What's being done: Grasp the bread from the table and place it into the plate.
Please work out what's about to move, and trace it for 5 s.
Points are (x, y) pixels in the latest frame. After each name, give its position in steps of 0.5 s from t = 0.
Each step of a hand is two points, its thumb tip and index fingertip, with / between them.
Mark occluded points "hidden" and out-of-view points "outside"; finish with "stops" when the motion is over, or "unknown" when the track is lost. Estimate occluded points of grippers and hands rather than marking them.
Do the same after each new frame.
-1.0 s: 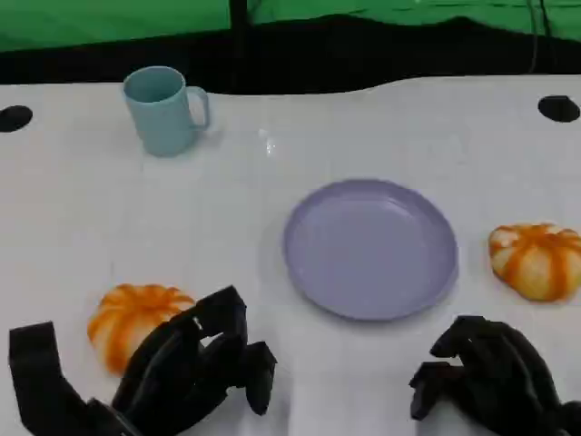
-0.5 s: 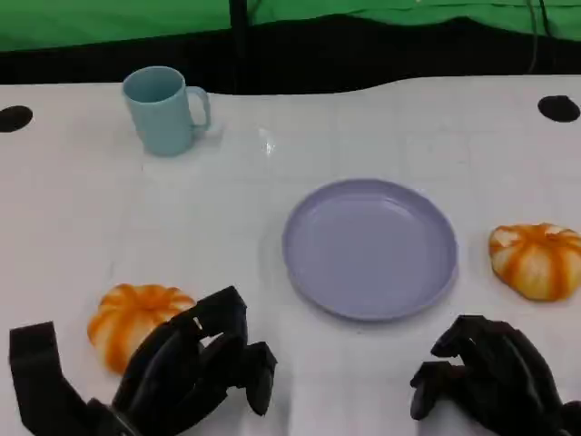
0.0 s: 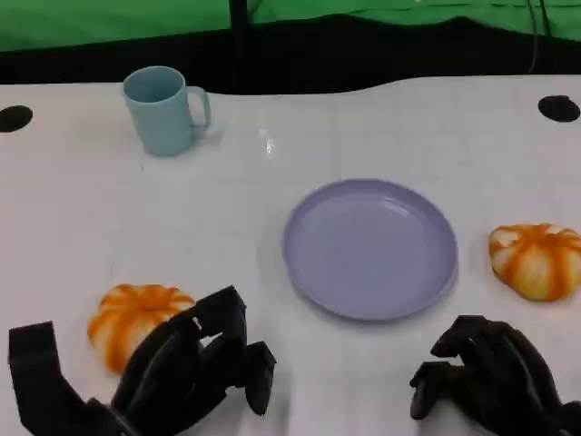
orange-striped bread bun: (143, 327) (143, 327) (143, 327) (143, 327) (143, 327) (145, 318) (143, 302) (174, 259) (252, 203) (323, 204) (366, 212)
left black robot hand: (260, 411)/(242, 345) (259, 370)/(274, 300) (215, 350)/(233, 257) (155, 362)/(185, 250) (129, 365)/(176, 280) (129, 349)/(169, 289) (132, 331)/(163, 275) (169, 292)/(190, 227) (243, 243)/(261, 179) (306, 242)/(334, 182) (341, 248)/(378, 191)
right black robot hand: (417, 417)/(434, 352) (412, 417)/(430, 352) (410, 418)/(426, 353) stops

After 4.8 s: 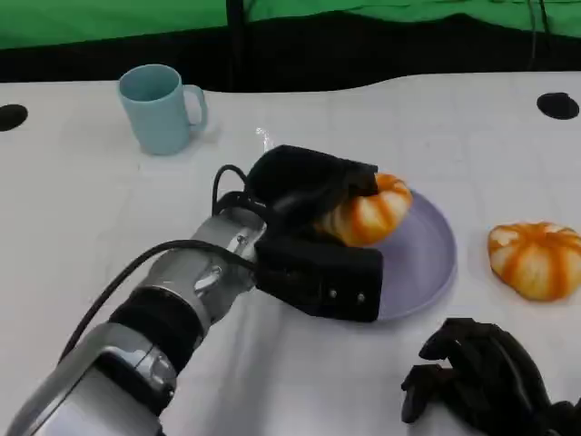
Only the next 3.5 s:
orange-striped bread bun: (363, 210) (370, 216) (378, 226) (381, 230) stops
left black robot hand: (340, 246)/(374, 188) (341, 251)/(383, 195) (335, 245)/(375, 187) (318, 263)/(346, 207) (293, 296)/(302, 245) (268, 337)/(258, 285) (244, 391)/(214, 329) (245, 398)/(217, 335)

